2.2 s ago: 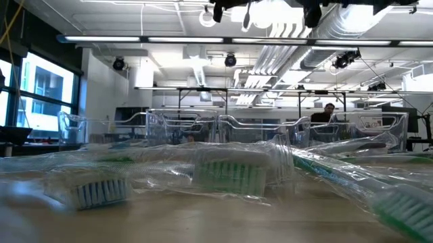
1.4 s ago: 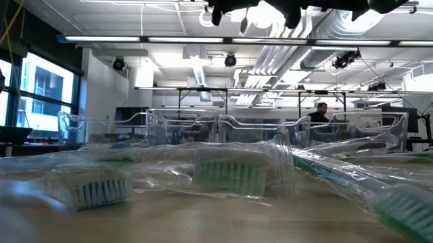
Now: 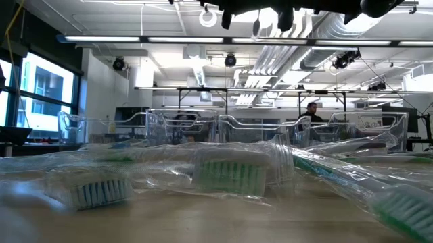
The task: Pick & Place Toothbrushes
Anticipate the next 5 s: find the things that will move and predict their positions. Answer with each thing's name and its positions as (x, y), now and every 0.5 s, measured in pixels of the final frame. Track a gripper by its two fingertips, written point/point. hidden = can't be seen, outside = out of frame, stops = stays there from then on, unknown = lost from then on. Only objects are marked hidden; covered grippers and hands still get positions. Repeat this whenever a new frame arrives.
wrapped white and grey toothbrush: (259, 11) (259, 10) (260, 9) (270, 10) (297, 27) (325, 61) (329, 90) (333, 115) (335, 130) (334, 137) (333, 140)
robot's left gripper: (269, 4)/(269, 3) (269, 3)/(269, 2) (269, 4)/(270, 1) (264, 2)/outside outside outside outside outside outside (250, 3)/outside (250, 3)/outside
robot's right gripper: outside outside outside outside (291, 11)/(291, 12) (318, 60)/(319, 60) (321, 87)/(322, 88) (322, 111)/(323, 111) (328, 121)/(334, 122) (322, 105)/(330, 107) (306, 68)/(310, 71)

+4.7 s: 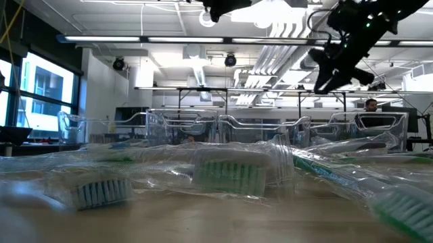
robot's left gripper: (250, 3)/outside (250, 3)/outside (250, 2)/outside outside outside outside outside (160, 11)/(156, 6) (113, 35)/(106, 30) (107, 65)/(107, 65) (74, 81)/(74, 81)
robot's right gripper: (315, 89)/(321, 91) (301, 62)/(303, 65) (295, 56)/(296, 58) (288, 41)/(289, 43) (283, 20)/(283, 22) (284, 15)/(283, 18) (284, 17)/(284, 20) (278, 30)/(278, 33) (278, 23)/(278, 26) (280, 16)/(279, 19) (279, 14)/(278, 17)

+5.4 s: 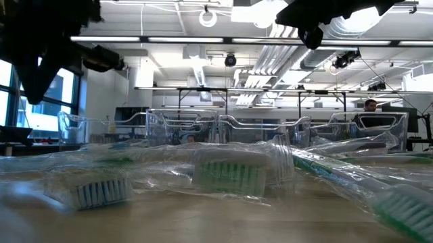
robot's left gripper: (35, 100)/(35, 100) (66, 89)/(58, 88) (58, 127)/(16, 122) (48, 150)/(5, 146) (45, 168)/outside (57, 172)/(17, 173) (47, 173)/(25, 174) (37, 174)/(33, 174) (35, 174)/(32, 174) (31, 174)/(28, 174) (25, 167)/(25, 167)

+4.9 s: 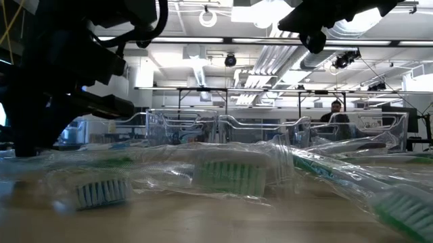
wrapped white and light blue toothbrush: (32, 159) (76, 141) (122, 103) (162, 56) (154, 68) (137, 91) (120, 113) (115, 124) (116, 129) (114, 134) (111, 142)
robot's left gripper: (25, 167)/(25, 167) (60, 156)/(59, 156) (121, 103)/(120, 103) (174, 47)/(174, 47) (156, 66)/(156, 66) (139, 91)/(139, 91) (132, 109)/(132, 109) (128, 123)/(128, 123) (130, 127)/(130, 127) (129, 128)/(129, 128) (124, 133)/(124, 133)

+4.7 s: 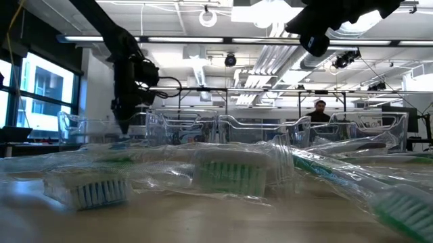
wrapped white and light blue toothbrush: (112, 136) (111, 145) stops
robot's left gripper: (124, 132)/(124, 132) (125, 133)/(126, 133) (133, 125)/(134, 125) (161, 73)/(160, 73) outside outside outside outside outside (121, 41)/(93, 25) (122, 101)/(92, 91)
robot's right gripper: (287, 26)/(287, 30) (287, 26)/(286, 30) (287, 26)/(286, 30) (287, 26)/(286, 29) (287, 26)/(286, 29) (285, 22)/(284, 26) (286, 21)/(285, 25) outside outside/(309, 4) (309, 4)/(306, 8) (309, 10)/(306, 14)

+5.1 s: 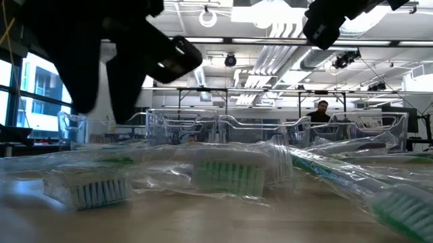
wrapped green toothbrush: (147, 167) (146, 167) (145, 168) (145, 170) (146, 170) (145, 170) (145, 170) (140, 171) (139, 126) (175, 57) (198, 47)
wrapped blue toothbrush: (88, 188) (88, 188) (88, 188) (89, 191) (93, 192) (92, 192) (93, 193) (94, 194) (91, 192) stops
robot's left gripper: (115, 116)/(84, 107) (96, 150)/(61, 144) (101, 155)/(66, 149) (95, 184)/(55, 180) (94, 184)/(54, 180) (94, 183)/(54, 179) (94, 183)/(55, 179) (70, 180)/(64, 179) (71, 156)/(66, 155) (159, 63)/(157, 61) (211, 29)/(211, 28)
robot's right gripper: (309, 10)/(307, 14) (311, 13)/(309, 18) (312, 15)/(309, 19) (313, 16)/(310, 20) (312, 16)/(309, 20) (312, 16)/(309, 20) (312, 16)/(309, 20) (312, 16)/(309, 20) (313, 15)/(310, 19) (314, 16)/(311, 20) (327, 6)/(323, 11)

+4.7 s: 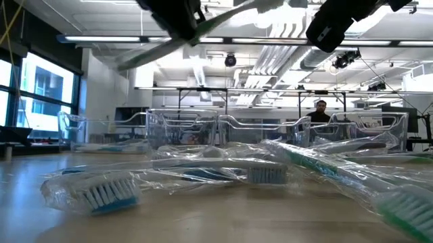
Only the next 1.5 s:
wrapped green toothbrush: (198, 32) (198, 57) (199, 81) (199, 95)
robot's left gripper: (191, 43)/(190, 42) (217, 34)/(218, 34) (190, 75)/(190, 74) (195, 112)/(195, 112)
robot's right gripper: (321, 11)/(318, 15) (321, 11)/(318, 16) (314, 19)/(312, 23) (312, 21)/(309, 25)

